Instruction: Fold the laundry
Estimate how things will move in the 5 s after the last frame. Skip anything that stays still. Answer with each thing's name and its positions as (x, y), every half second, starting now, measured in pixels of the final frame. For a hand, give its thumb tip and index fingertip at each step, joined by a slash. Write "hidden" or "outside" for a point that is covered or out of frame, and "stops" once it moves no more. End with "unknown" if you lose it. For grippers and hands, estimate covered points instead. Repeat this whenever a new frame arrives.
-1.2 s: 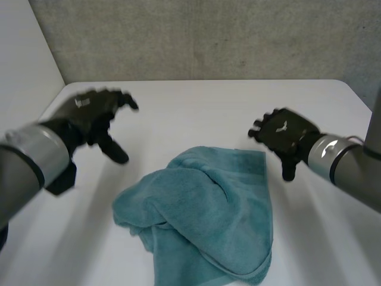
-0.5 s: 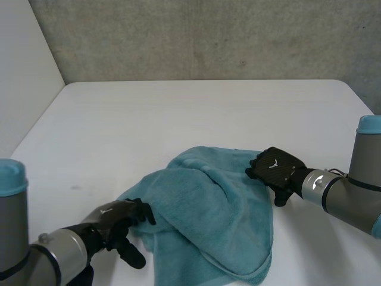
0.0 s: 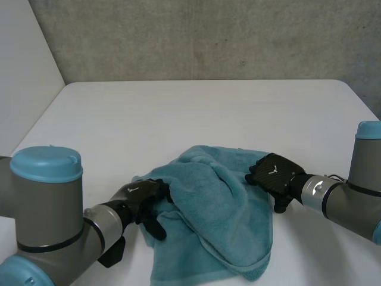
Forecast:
teal towel: (208, 213) (206, 209) (179, 188) (176, 188) (175, 188) (175, 188) (171, 185) (160, 180) (160, 174) (169, 164) (178, 155)
left black-gloved robot hand: (163, 237)/(171, 201) (164, 189)/(168, 178) (128, 169)/(132, 151) (109, 185)/(113, 165) (100, 190)/(105, 171) (110, 191)/(115, 176) (108, 167)/(113, 157) (91, 128)/(94, 120) (85, 130)/(89, 119) (87, 150)/(93, 128) (88, 169)/(96, 137)
right black-gloved robot hand: (279, 210)/(247, 179) (282, 198)/(252, 167) (277, 188)/(251, 153) (276, 192)/(250, 156) (276, 195)/(249, 159) (276, 195)/(249, 159) (266, 199)/(242, 165) (244, 200)/(228, 176) (239, 189)/(231, 178) (257, 186)/(247, 172) (275, 182)/(263, 166)

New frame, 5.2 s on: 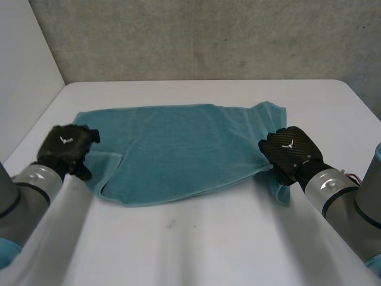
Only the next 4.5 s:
left black-gloved robot hand: (89, 177)/(98, 141) (91, 178)/(110, 145) (94, 178)/(123, 148) (94, 175)/(117, 154) (93, 171)/(106, 160) (60, 180)/(72, 168) (27, 173)/(36, 161) (24, 169)/(30, 156) (26, 168)/(32, 155) (28, 169)/(34, 156)
right black-gloved robot hand: (282, 181)/(270, 163) (280, 186)/(267, 168) (278, 190)/(265, 172) (278, 193)/(264, 174) (279, 194)/(264, 175) (281, 192)/(268, 174) (296, 191)/(287, 157) (289, 203)/(280, 172) (292, 198)/(283, 175) (316, 163)/(312, 146)

